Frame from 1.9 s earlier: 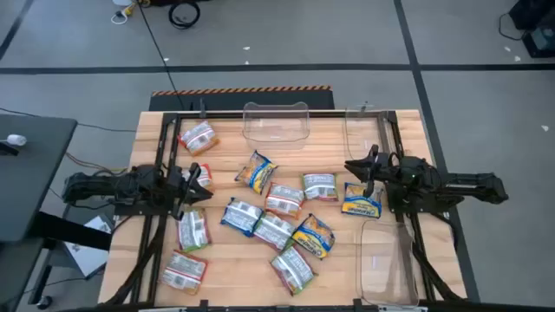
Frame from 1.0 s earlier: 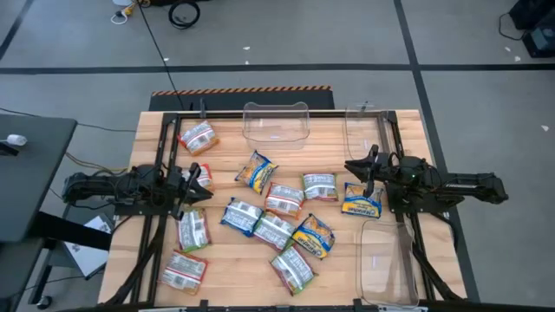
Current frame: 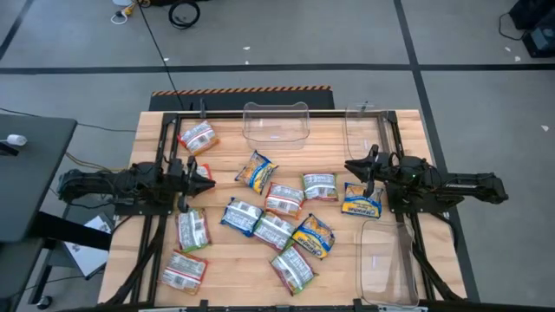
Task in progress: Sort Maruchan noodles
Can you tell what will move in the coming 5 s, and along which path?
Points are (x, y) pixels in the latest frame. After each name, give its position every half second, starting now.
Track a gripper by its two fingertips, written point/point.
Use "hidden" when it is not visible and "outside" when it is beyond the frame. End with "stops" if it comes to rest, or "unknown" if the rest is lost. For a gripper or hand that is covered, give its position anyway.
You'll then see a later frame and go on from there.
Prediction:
blue Maruchan noodle packet: (257, 172) (257, 172) (257, 172) (257, 172) (257, 172) (257, 172) (256, 172) (256, 170) (281, 182) (324, 203) (366, 224)
robot's left gripper: (216, 183)/(216, 185) (242, 188)/(242, 189) (266, 186)/(266, 188) (262, 185)/(263, 187) (236, 186)/(237, 188) (227, 180)/(227, 181) (227, 180)/(228, 181) (232, 175)/(233, 177) (236, 172)/(236, 174) (238, 155)/(238, 157) (251, 143)/(251, 144)
robot's right gripper: (344, 165)/(344, 162) (344, 165)/(345, 161) (346, 158)/(347, 155) (336, 158)/(336, 155) (286, 165)/(288, 163) (256, 177)/(265, 177) (259, 175)/(269, 176) (262, 169)/(270, 170) (262, 164)/(263, 164) (304, 185)/(304, 185) (384, 231)/(384, 231)

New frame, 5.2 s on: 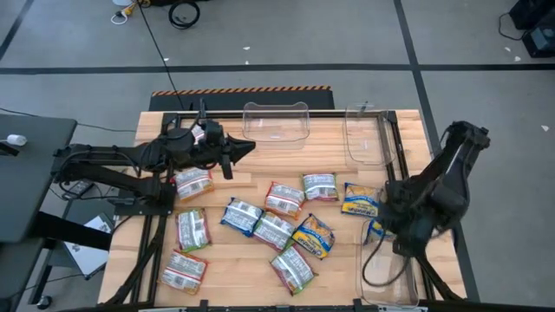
blue Maruchan noodle packet: (362, 200) (362, 200) (362, 200) (362, 200) (362, 200) (362, 200) (361, 200) (358, 198) (342, 214) (374, 258) (381, 273)
robot's left gripper: (256, 144)/(256, 145) (257, 153)/(258, 154) (257, 162)/(257, 164) (257, 170)/(256, 171) (256, 178)/(256, 179) (253, 194)/(252, 196) (253, 195)/(252, 197) (253, 192)/(253, 194) stops
robot's right gripper: (390, 229)/(390, 229) (386, 236)/(386, 236) (384, 237)/(385, 236) (390, 236)/(390, 234) (356, 216)/(359, 205) (347, 214)/(349, 200) (352, 216)/(356, 205) (348, 206)/(349, 205) (342, 210)/(343, 210) (377, 246)/(379, 246) (385, 264)/(387, 264)

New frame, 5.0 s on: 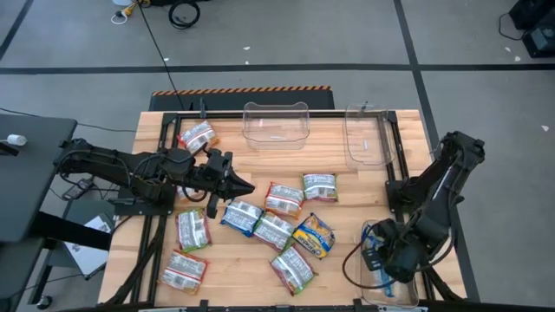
blue Maruchan noodle packet: (381, 273) (371, 267) (371, 267) (372, 268) (374, 264) (377, 257) stops
blue Maruchan noodle packet: (314, 236) (314, 236) (314, 236) (314, 236) (314, 236) (314, 236) (314, 236) (314, 236) (314, 236) (317, 235) (326, 235)
robot's left gripper: (254, 188)/(254, 191) (254, 189)/(254, 191) (254, 188)/(254, 190) (256, 175)/(256, 177) (256, 175)/(256, 177) (256, 175)/(256, 177) (256, 173)/(256, 175) (256, 177)/(256, 178) (251, 184)/(251, 186) (249, 189)/(249, 191) (249, 191)/(248, 193)
robot's right gripper: (385, 264)/(387, 264) (365, 255)/(369, 254) (363, 262)/(365, 252) (378, 272)/(366, 266) (378, 266)/(369, 262) (382, 267)/(382, 267) (388, 247)/(388, 247) (389, 246)/(391, 240) (328, 254)/(328, 246) (310, 240)/(306, 233) (336, 226)/(337, 218)

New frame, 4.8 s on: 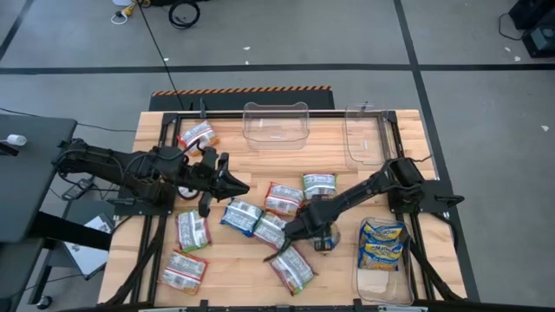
blue Maruchan noodle packet: (322, 235) (332, 236) (333, 235) (332, 232) (325, 224) (344, 244) (369, 263) (378, 268) (377, 273) stops
robot's left gripper: (249, 189)/(249, 191) (245, 198)/(244, 200) (235, 195)/(234, 197) (236, 191)/(235, 193) (236, 188)/(236, 190) (238, 183)/(237, 185) (239, 175)/(239, 177) (239, 175)/(239, 177) (232, 177)/(232, 179) (222, 175)/(222, 177) (222, 175)/(222, 176)
robot's right gripper: (326, 230)/(326, 222) (323, 235)/(320, 227) (325, 241)/(315, 234) (325, 237)/(316, 232) (317, 223)/(317, 223) (340, 240)/(341, 239) (391, 270)/(392, 269) (380, 264)/(384, 262) (322, 232)/(327, 226) (258, 180)/(261, 172) (259, 164)/(263, 158)

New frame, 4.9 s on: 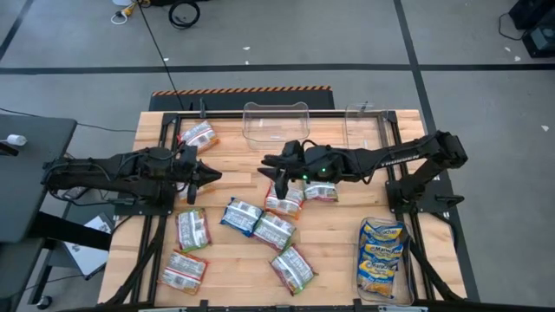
robot's left gripper: (222, 175)/(222, 176) (222, 175)/(222, 176) (222, 175)/(222, 176) (222, 175)/(222, 176) (222, 175)/(222, 176) (222, 175)/(222, 176) (222, 175)/(222, 176) (222, 175)/(222, 176) (225, 165)/(225, 166) (226, 203)/(226, 204) (228, 212)/(227, 218)
robot's right gripper: (258, 169)/(261, 162) (264, 150)/(269, 147) (265, 146)/(271, 143) (263, 152)/(268, 149) (257, 187)/(262, 184) (259, 191)/(264, 189) (258, 194)/(263, 191) (257, 192)/(262, 189) (261, 214)/(263, 206) (312, 248)/(312, 239) (372, 260)/(374, 248)

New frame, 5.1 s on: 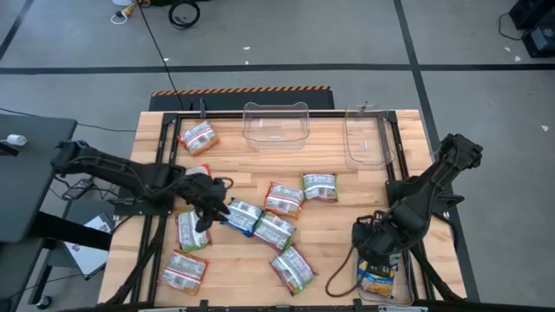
blue Maruchan noodle packet: (376, 276) (376, 276) (377, 274) (378, 261) (378, 268) (377, 274) stops
blue Maruchan noodle packet with white label: (242, 217) (242, 217) (242, 217) (242, 217) (242, 217) (242, 217) (244, 217) (249, 217) (254, 217) (290, 240) (370, 275)
robot's left gripper: (229, 216)/(228, 222) (231, 232)/(229, 240) (233, 230)/(231, 237) (236, 220)/(236, 228) (230, 226)/(228, 236) (217, 212)/(215, 222) (236, 217)/(235, 227) (217, 210)/(215, 220) (220, 203)/(218, 214) (228, 199)/(225, 209) (231, 185)/(230, 194)
robot's right gripper: (374, 261)/(376, 247) (384, 272)/(381, 259) (379, 267)/(376, 261) (390, 250)/(390, 250) (385, 257)/(384, 251) (339, 234)/(339, 225) (266, 223)/(266, 214) (242, 241)/(242, 230) (251, 231)/(252, 224) (281, 240)/(281, 239) (375, 272)/(375, 272)

